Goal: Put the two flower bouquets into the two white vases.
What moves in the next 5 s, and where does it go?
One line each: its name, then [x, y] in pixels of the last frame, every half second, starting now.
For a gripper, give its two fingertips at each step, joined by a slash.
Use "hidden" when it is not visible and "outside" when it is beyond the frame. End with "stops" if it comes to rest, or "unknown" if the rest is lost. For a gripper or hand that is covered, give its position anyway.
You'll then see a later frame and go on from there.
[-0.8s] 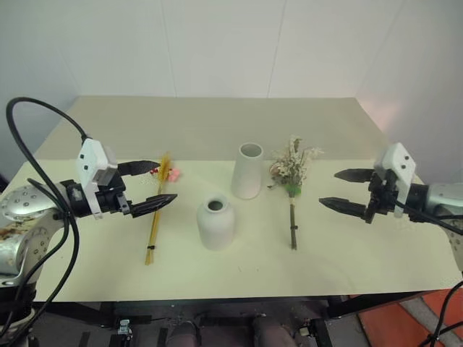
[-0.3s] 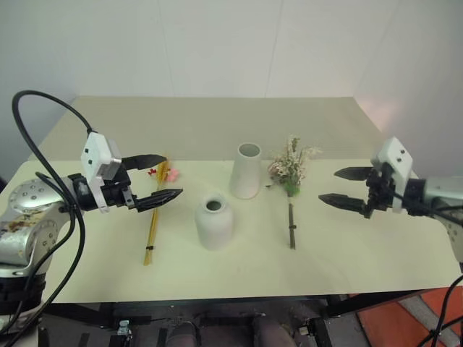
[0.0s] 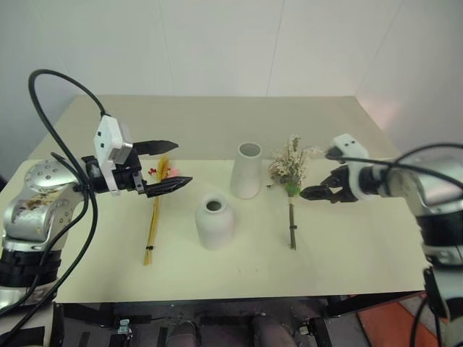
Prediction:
white and pink flower bouquet: [292, 181] [292, 181] [289, 180] [298, 127] [297, 50] [278, 33] [259, 60] [240, 87] [231, 100] [234, 100] [236, 100]
left gripper: [179, 145]/[193, 178] [186, 141]/[199, 174] [188, 138]/[201, 172] [191, 140]/[202, 172] [191, 137]/[202, 168] [188, 138]/[200, 166] [183, 142]/[196, 170] [179, 146]/[193, 173] [169, 154]/[185, 177] [153, 171]/[173, 187] [147, 184]/[173, 197]
right gripper: [320, 184]/[300, 194] [306, 185]/[287, 199] [295, 191]/[285, 200] [295, 157]/[290, 160] [286, 74]/[281, 76] [271, 48]/[264, 51] [266, 76]/[252, 84] [262, 105]/[241, 117] [270, 131]/[250, 151] [283, 156]/[272, 186] [288, 167]/[282, 200]

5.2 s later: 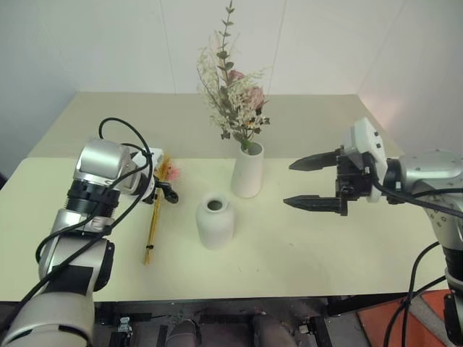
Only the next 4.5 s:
yellow wheat bouquet: [157, 202] [157, 202] [159, 182] [158, 93] [180, 58] [224, 67] [227, 75] [230, 85] [234, 108] [233, 150]
left gripper: [147, 189]/[177, 201] [148, 195]/[174, 204] [157, 184]/[162, 187] [164, 114]/[165, 117] [190, 63]/[192, 66] [234, 80]/[236, 84] [234, 103]/[236, 106] [237, 124]/[238, 127] [237, 145]/[239, 149] [221, 163]/[231, 183]
right gripper: [289, 168]/[283, 200] [289, 167]/[284, 200] [289, 171]/[283, 202] [294, 175]/[289, 206] [307, 176]/[306, 211] [307, 178]/[309, 215] [307, 181]/[309, 218] [307, 183]/[308, 220] stops

